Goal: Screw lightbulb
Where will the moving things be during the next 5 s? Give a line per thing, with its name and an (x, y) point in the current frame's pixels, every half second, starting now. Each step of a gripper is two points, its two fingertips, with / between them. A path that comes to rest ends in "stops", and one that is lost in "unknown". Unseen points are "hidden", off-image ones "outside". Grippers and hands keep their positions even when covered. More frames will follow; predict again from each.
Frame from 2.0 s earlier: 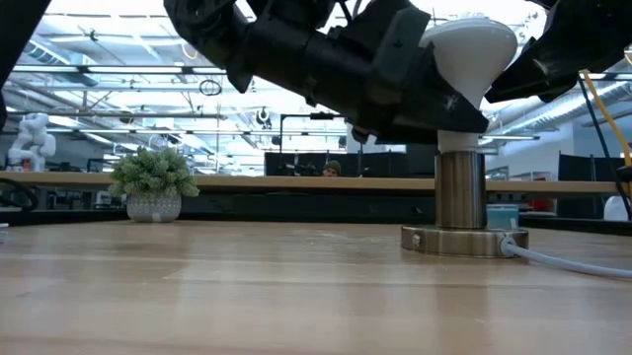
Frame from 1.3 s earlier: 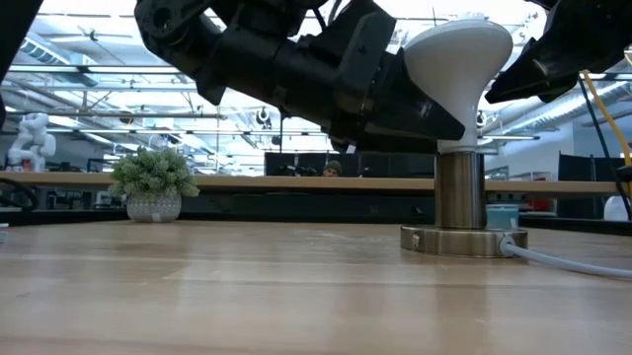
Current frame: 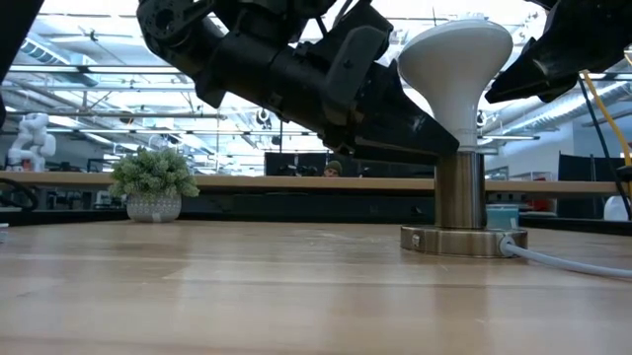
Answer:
robot's left gripper: (435, 160)/(455, 149) (433, 161)/(453, 150) (418, 174)/(434, 167) (368, 177)/(376, 179) (374, 170)/(374, 170) (430, 119)/(430, 118) (478, 118)/(478, 118) (469, 138)/(469, 138) (464, 143)/(464, 143) (462, 143)/(462, 143) (457, 142)/(457, 142)
robot's right gripper: (495, 88)/(489, 97) (496, 88)/(489, 97) (517, 112)/(510, 120) (572, 112)/(570, 114) (571, 120)/(571, 120) (531, 156)/(531, 156) (482, 151)/(482, 151) (471, 158)/(471, 158) (459, 146)/(459, 146) (450, 140)/(450, 140) (457, 140)/(457, 140)

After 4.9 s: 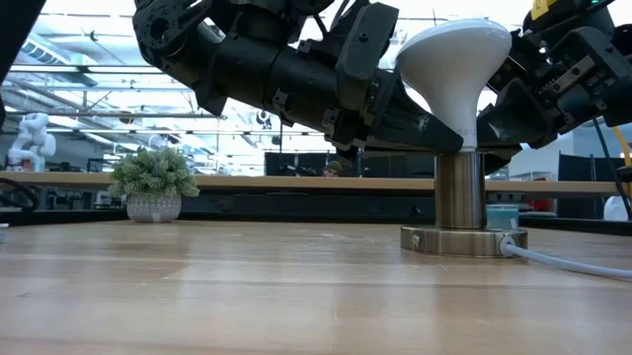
white lightbulb: (455, 85) (455, 85) (455, 86) (456, 87) (456, 87) (458, 86) (463, 83) (464, 83) (474, 85) (499, 89) (523, 94)
robot's left gripper: (460, 145)/(460, 145) (444, 145)/(444, 145) (440, 149)/(440, 149) (437, 157)/(437, 157) (443, 126)/(443, 126) (441, 129)/(441, 129) (438, 133)/(438, 133) (425, 156)/(425, 156) (448, 118)/(448, 118) (444, 125)/(444, 125) (438, 134)/(438, 134)
robot's right gripper: (455, 141)/(455, 141) (465, 143)/(465, 143) (479, 143)/(479, 143) (478, 169)/(478, 169) (457, 142)/(457, 142) (462, 136)/(462, 136) (481, 134)/(481, 134) (491, 142)/(491, 142) (464, 130)/(464, 130) (473, 118)/(473, 118) (480, 140)/(480, 140)

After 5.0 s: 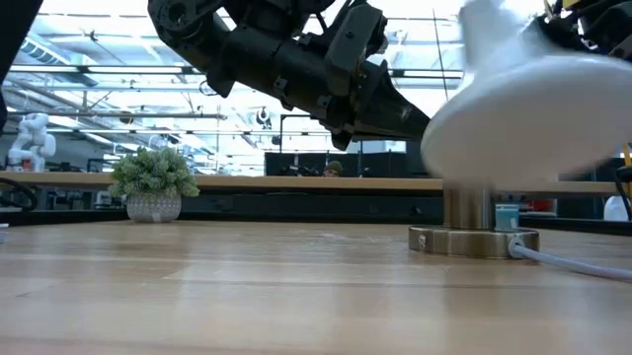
white lightbulb: (523, 94) (573, 152) (612, 211) (630, 258) (630, 256) (630, 256) (630, 256) (630, 256) (630, 248) (575, 209) (475, 166)
robot's left gripper: (438, 134)/(438, 134) (426, 151)/(426, 151) (425, 154)/(425, 154) (412, 175)/(412, 175) (366, 109)/(366, 109) (317, 147)/(317, 147) (326, 127)/(326, 127) (330, 137)/(330, 137) stops
robot's right gripper: (480, 140)/(480, 140) (493, 174)/(493, 174) (498, 184)/(498, 184) (502, 188)/(502, 188) (535, 124)/(535, 124) (605, 67)/(605, 67) (626, 59)/(626, 59) outside outside outside (509, 102)/(485, 122)

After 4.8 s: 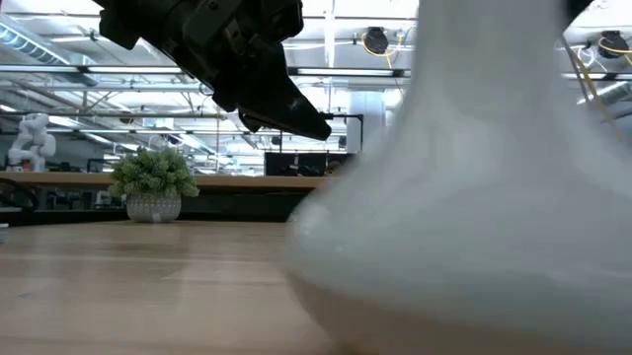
white lightbulb: (491, 168) (452, 164) (438, 163) (431, 163) (407, 165) (319, 174) (302, 176) (301, 176) (302, 176) (302, 172) (301, 162)
robot's left gripper: (326, 135)/(326, 135) (325, 137)/(325, 137) (331, 131)/(331, 131) (329, 135)/(329, 135) (328, 133)/(328, 133) (286, 129)/(286, 129) (238, 109)/(238, 109) (241, 105)/(241, 105) (254, 87)/(254, 87) (258, 85)/(258, 85) (258, 84)/(258, 84)
robot's right gripper: outside/(464, 33) (615, 13)/(545, 80) (564, 14)/(511, 74) outside/(546, 102) (399, 35)/(397, 38) (366, 111)/(366, 111) (352, 45)/(352, 46) (330, 60)/(331, 77) (347, 96)/(350, 108) (307, 95)/(317, 117) (251, 134)/(263, 144)

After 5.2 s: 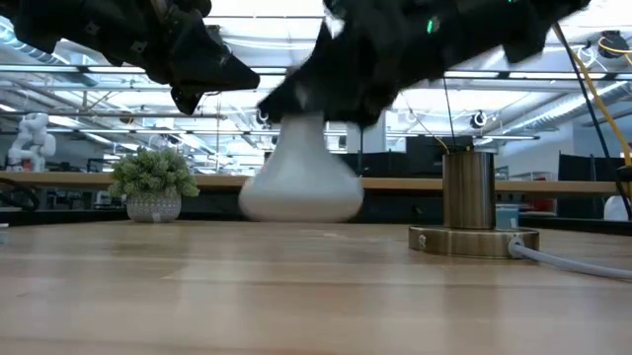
white lightbulb: (301, 158) (411, 167) (521, 177) (576, 190) (561, 198) (563, 200) (566, 201) (534, 201) (452, 201) (406, 201) (398, 201)
robot's left gripper: (259, 83)/(259, 83) (266, 82)/(266, 82) (271, 68)/(271, 68) (272, 64)/(272, 64) (272, 66)/(272, 66) (269, 75)/(269, 75) (270, 87)/(270, 87) (333, 137)/(333, 137) (345, 149)/(345, 148) stops
robot's right gripper: (262, 108)/(270, 117) (412, 0)/(410, 10) (552, 109)/(537, 102) (541, 222)/(516, 214) (538, 228)/(494, 216) (525, 113)/(498, 120) outside (606, 227)/(606, 227) (526, 184)/(526, 184) (461, 126)/(461, 127) (444, 139)/(440, 147)

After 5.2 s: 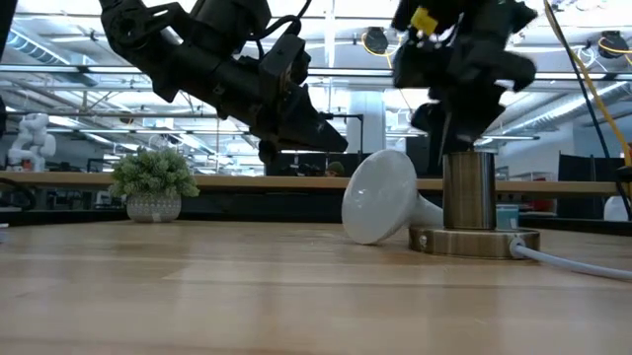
white lightbulb: (397, 201) (386, 200) (366, 194) (374, 157) (466, 91) (463, 34) (436, 57) (424, 82) (429, 89) (434, 95) (445, 98)
brushed metal lamp base: (472, 209) (473, 209) (452, 208) (449, 208) (449, 208) (449, 208) (449, 208) (450, 208) (451, 208) (452, 208) (446, 208)
robot's left gripper: (346, 148)/(346, 148) (340, 156)/(340, 156) (340, 154)/(340, 154) (348, 122)/(348, 122) (347, 89)/(347, 89) (348, 83)/(348, 83) (345, 96)/(345, 96) (408, 149)/(408, 149) (408, 146)/(408, 146) (416, 127)/(416, 127) (419, 115)/(419, 115)
robot's right gripper: (445, 167)/(433, 172) (414, 202)/(396, 203) (372, 210)/(366, 211) (371, 161)/(368, 163) (473, 86)/(469, 94) (485, 19)/(477, 39) (447, 65)/(442, 77) (432, 94)/(429, 105) (435, 114)/(432, 124) (434, 122)/(431, 132) (435, 117)/(433, 131)

